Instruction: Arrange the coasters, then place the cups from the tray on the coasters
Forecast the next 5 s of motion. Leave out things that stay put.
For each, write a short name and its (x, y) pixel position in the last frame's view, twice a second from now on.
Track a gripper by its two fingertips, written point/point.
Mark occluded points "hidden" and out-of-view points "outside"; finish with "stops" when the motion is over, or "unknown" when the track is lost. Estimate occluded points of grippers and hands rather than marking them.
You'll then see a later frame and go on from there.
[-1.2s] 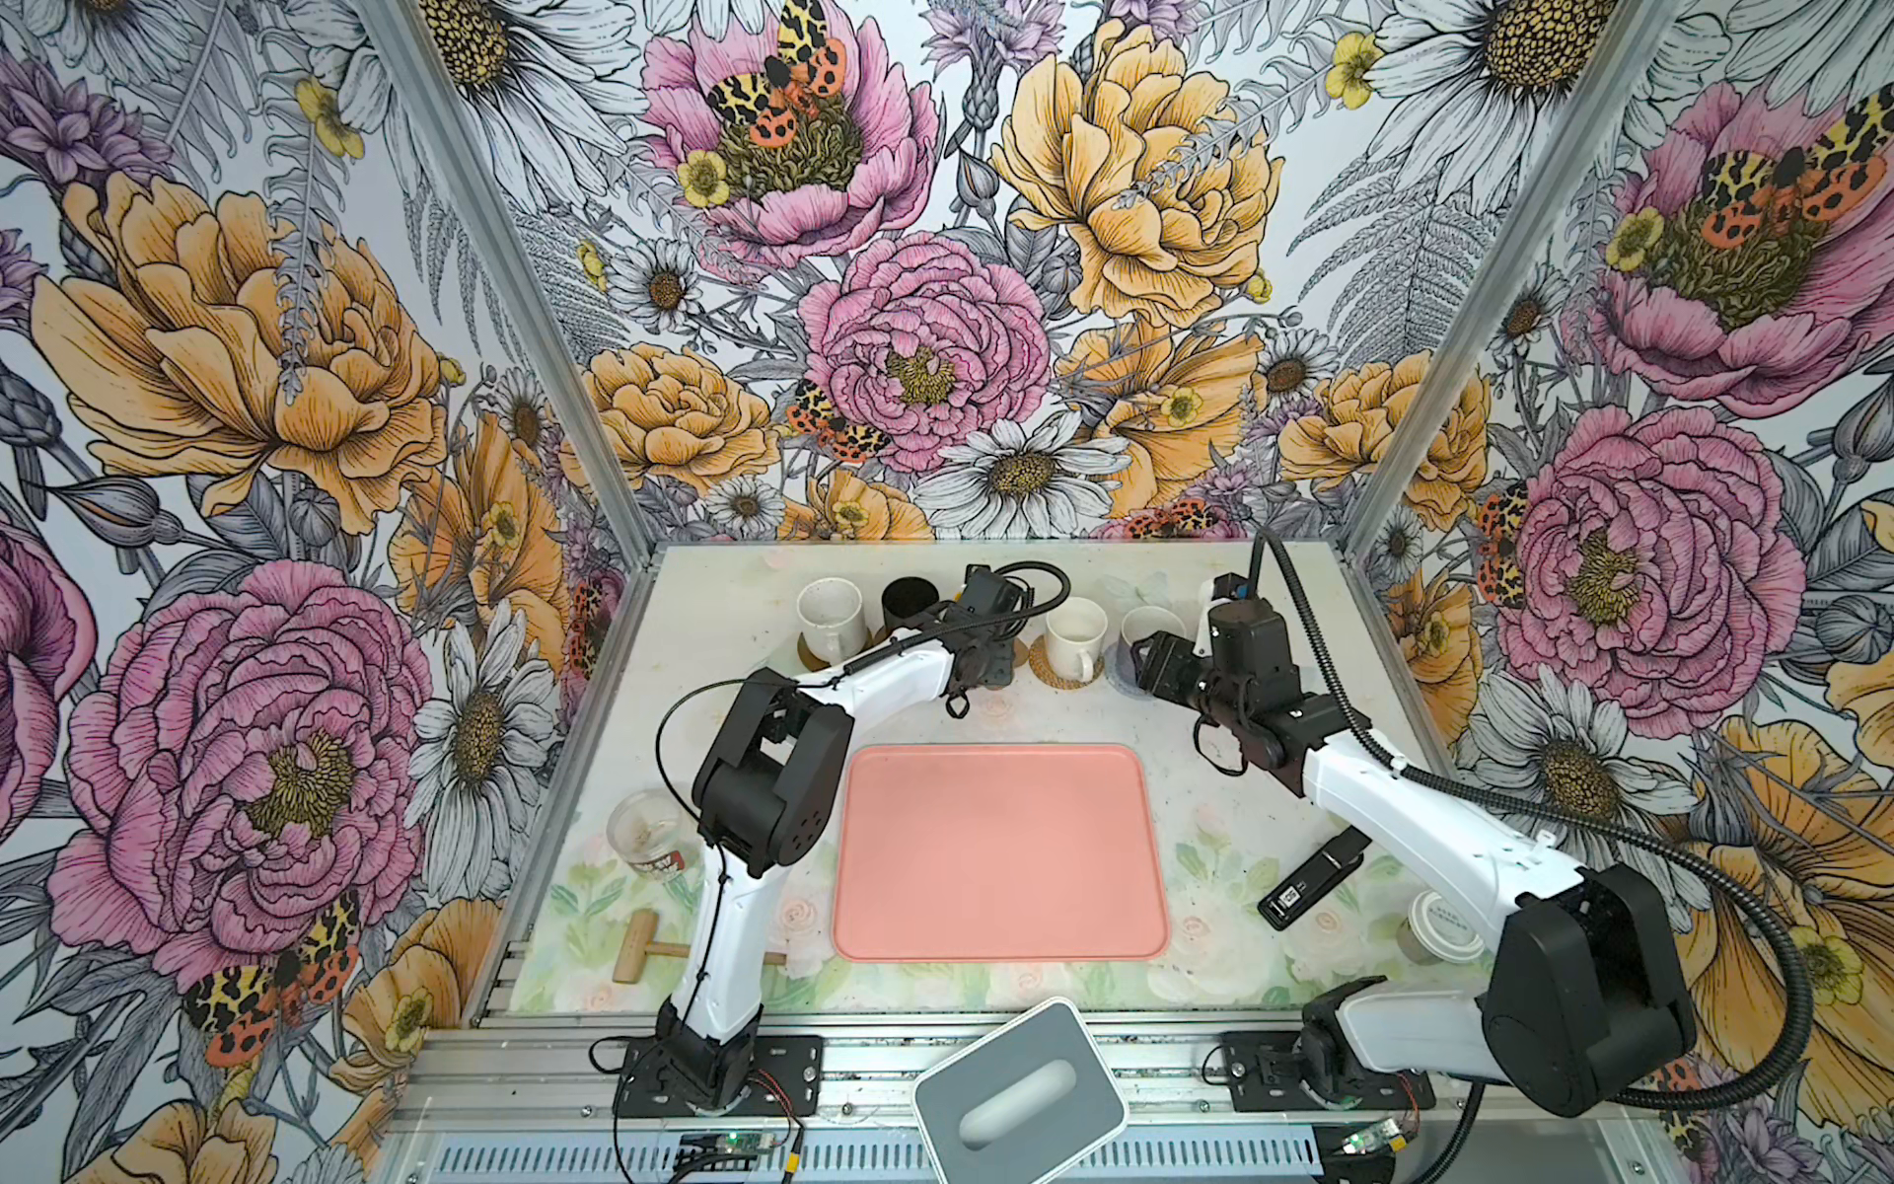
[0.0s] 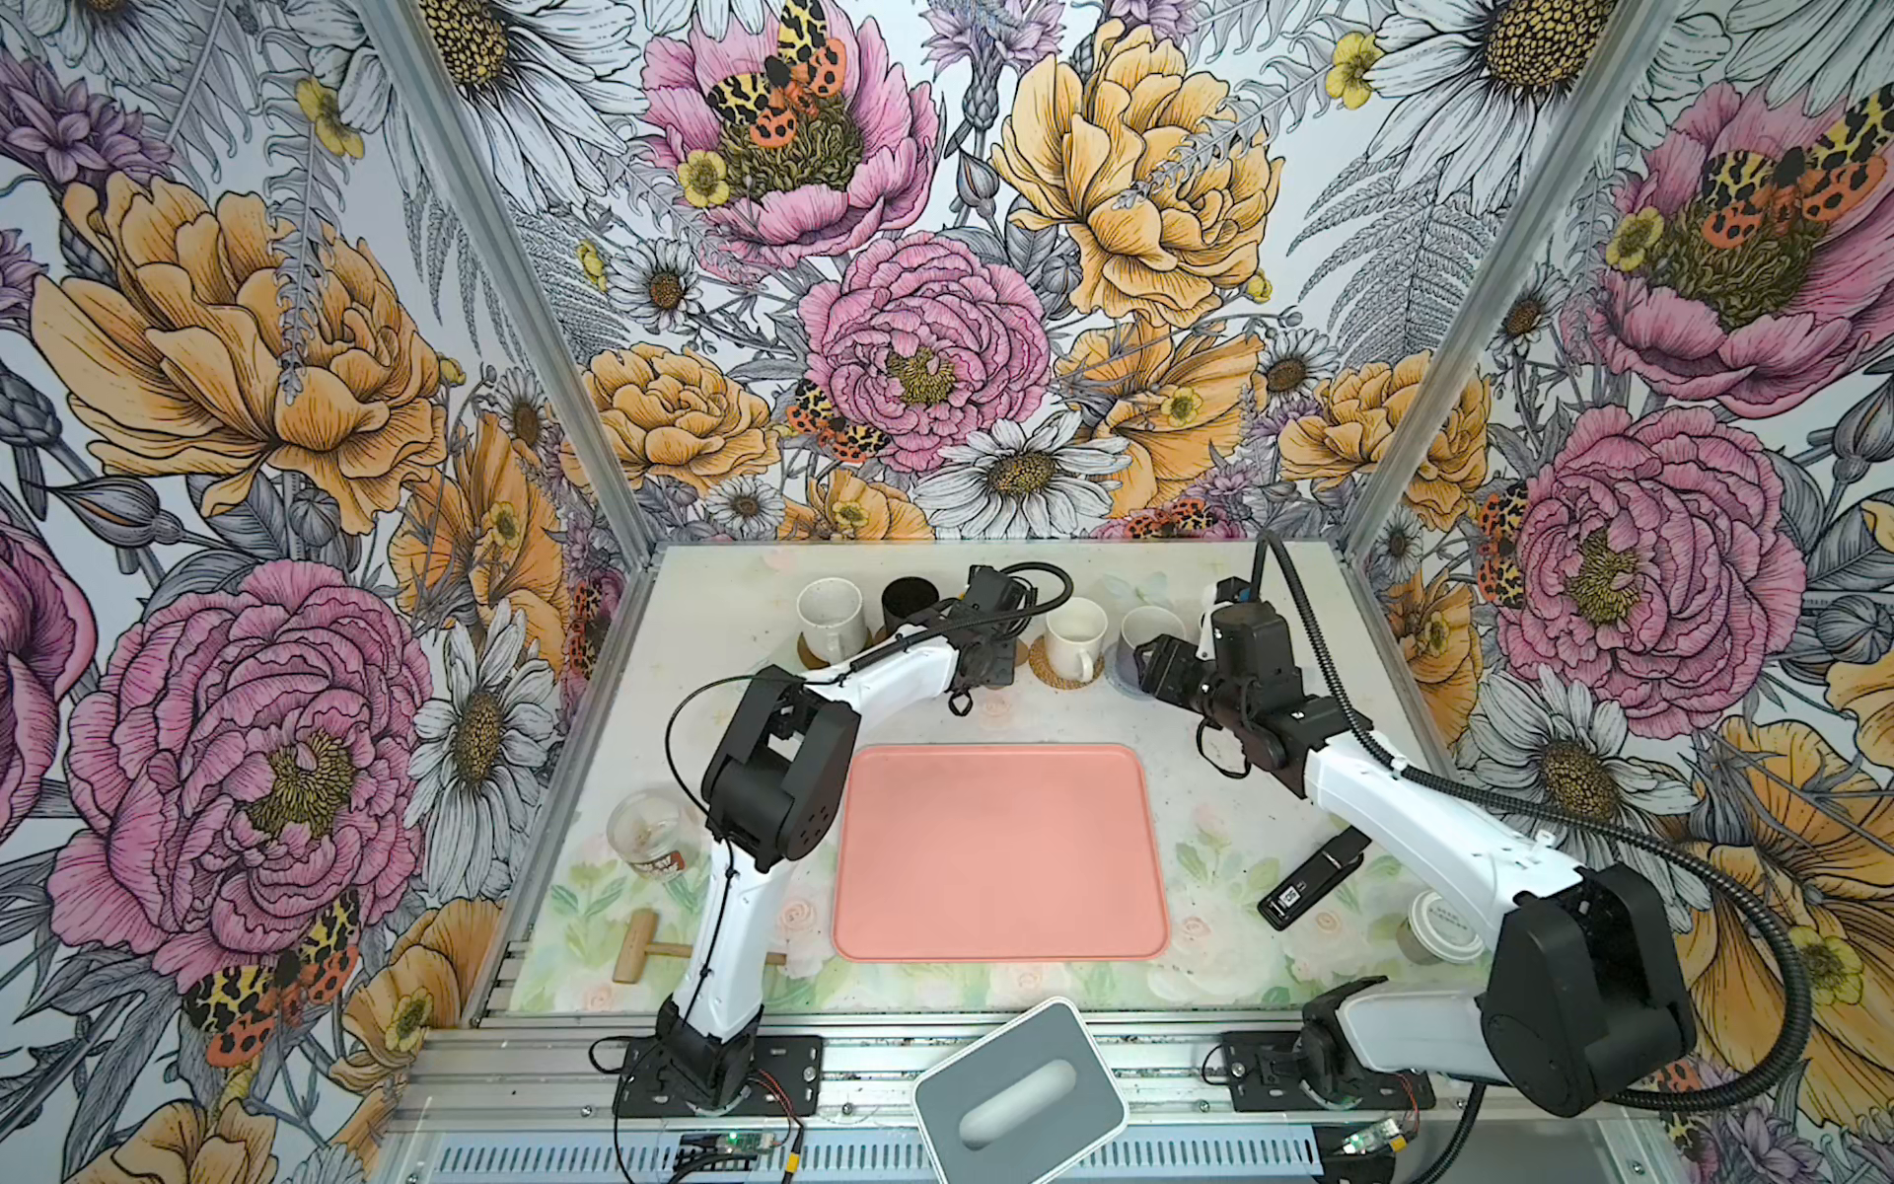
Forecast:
left gripper: (968, 675)/(1000, 675) (969, 674)/(1001, 674) (970, 673)/(1003, 673) (969, 671)/(1007, 671) (965, 669)/(1018, 669) (967, 661)/(1024, 661) (913, 667)/(974, 666) (822, 685)/(887, 681) (747, 699)/(815, 693) (736, 699)/(805, 694) (726, 699)/(794, 695)
right gripper: (1133, 657)/(1160, 630) (1135, 658)/(1161, 632) (1136, 659)/(1162, 633) (1136, 660)/(1163, 633) (1133, 660)/(1163, 633) (1131, 660)/(1165, 633) (1151, 673)/(1193, 651) (1186, 694)/(1237, 681) (1215, 709)/(1275, 703) (1226, 701)/(1286, 698) (1236, 693)/(1298, 692)

